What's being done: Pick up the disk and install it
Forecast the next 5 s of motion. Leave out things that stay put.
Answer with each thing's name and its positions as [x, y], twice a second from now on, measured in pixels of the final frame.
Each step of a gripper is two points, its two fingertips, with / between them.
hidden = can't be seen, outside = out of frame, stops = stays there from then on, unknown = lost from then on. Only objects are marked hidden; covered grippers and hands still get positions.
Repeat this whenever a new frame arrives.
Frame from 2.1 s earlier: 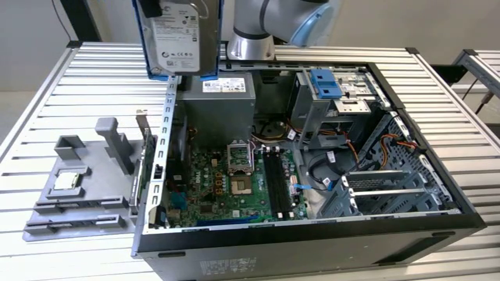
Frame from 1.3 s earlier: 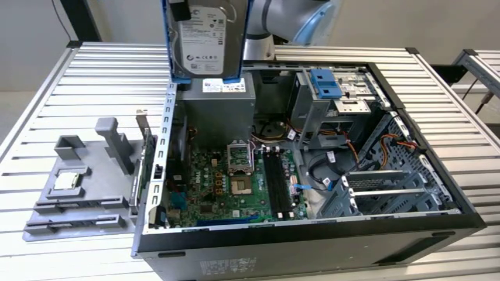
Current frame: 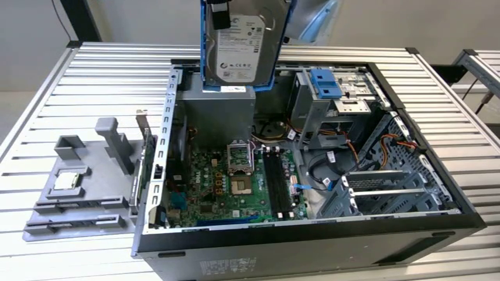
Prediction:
hard disk in blue caddy: [244, 42] [254, 45] [265, 49] [277, 53] [287, 58] [298, 62] [310, 67] [323, 73] [334, 79] [344, 85] [352, 89]
gripper: [218, 21]/[218, 21] [228, 26]/[228, 26] [238, 31]/[238, 31] [249, 36]/[249, 36] [261, 41]/[261, 41] [273, 46]/[273, 46] [285, 52]/[285, 52] [297, 58]/[297, 58] [308, 64]/[308, 64] [319, 71]/[319, 71] [326, 79]/[326, 79]

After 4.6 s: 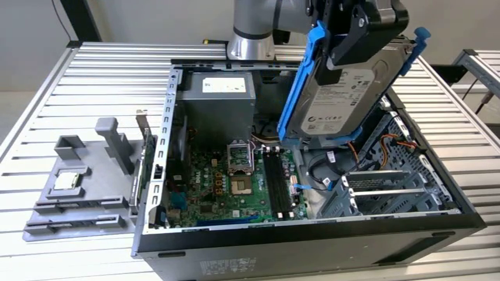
hard disk in blue caddy: [346, 86] [353, 90] [359, 94] [366, 97] [373, 100] [381, 104] [389, 109] [397, 113] [405, 117] [413, 120] [421, 124]
gripper: [321, 73]/[321, 73] [327, 80]/[327, 80] [332, 83]/[332, 83] [337, 85]/[337, 85] [343, 88]/[343, 88] [351, 93]/[351, 93] [361, 97]/[361, 97] [371, 101]/[371, 101] [382, 105]/[382, 105] [393, 109]/[393, 109] [402, 112]/[402, 112]

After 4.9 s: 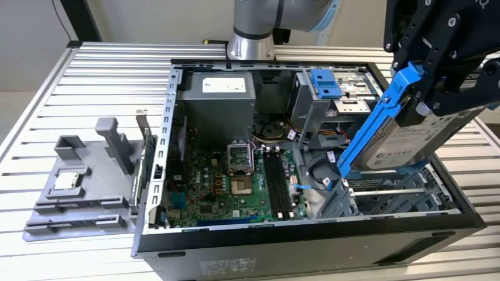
hard disk in blue caddy: [420, 123] [425, 127] [429, 131] [430, 136] [430, 138] [429, 140] [430, 142] [430, 143] [428, 143] stops
gripper: [400, 111]/[400, 111] [407, 115]/[407, 115] [413, 120]/[413, 120] [415, 124]/[415, 124] [415, 127]/[415, 127] [414, 131]/[414, 131] [415, 132]/[415, 132] [414, 134]/[414, 134] [414, 134]/[414, 134] [412, 134]/[412, 134] [409, 133]/[409, 133]

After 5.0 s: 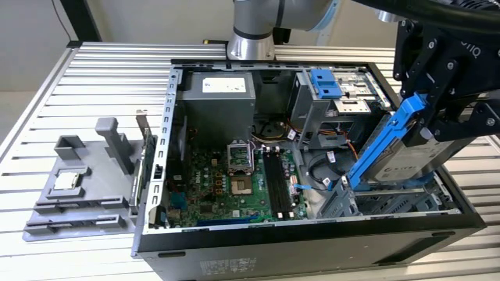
hard disk in blue caddy: [425, 142] [425, 142] [425, 142] [423, 143] [422, 144] [421, 144] [420, 144] [418, 146] stops
gripper: [409, 133]/[409, 133] [407, 132]/[407, 132] [408, 133]/[408, 133] [407, 134]/[407, 134] [405, 136]/[405, 136] [403, 138]/[403, 138] [401, 141]/[401, 141] [399, 144]/[399, 144] stops

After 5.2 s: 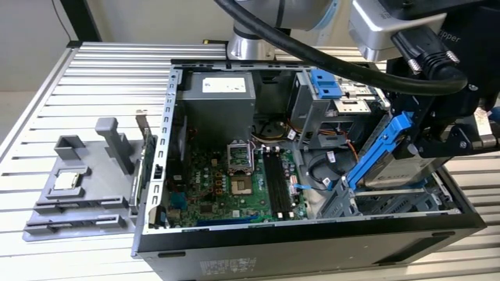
hard disk in blue caddy: [416, 149] [413, 150] [411, 152] [408, 154] [406, 156] [404, 158] [403, 159] [397, 167] [387, 178] [377, 190] [373, 194]
gripper: [399, 146]/[399, 146] [398, 147]/[398, 147] [395, 150]/[395, 150] [391, 155]/[391, 155] [388, 159]/[388, 159] [384, 163]/[384, 163] [383, 166]/[383, 166] [383, 166]/[383, 166] [372, 133]/[403, 193] stops

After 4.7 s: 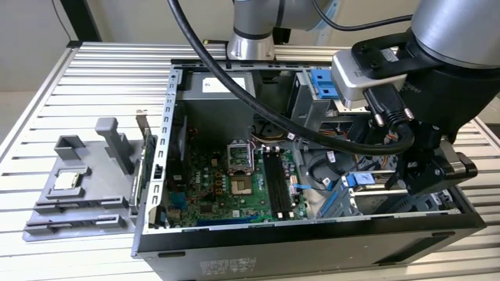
gripper: [372, 133]/[403, 193] [372, 132]/[403, 193] [377, 125]/[410, 187] [381, 119]/[416, 181] [381, 119]/[416, 181] [381, 118]/[416, 180] [382, 118]/[417, 180] [387, 120]/[423, 180] stops

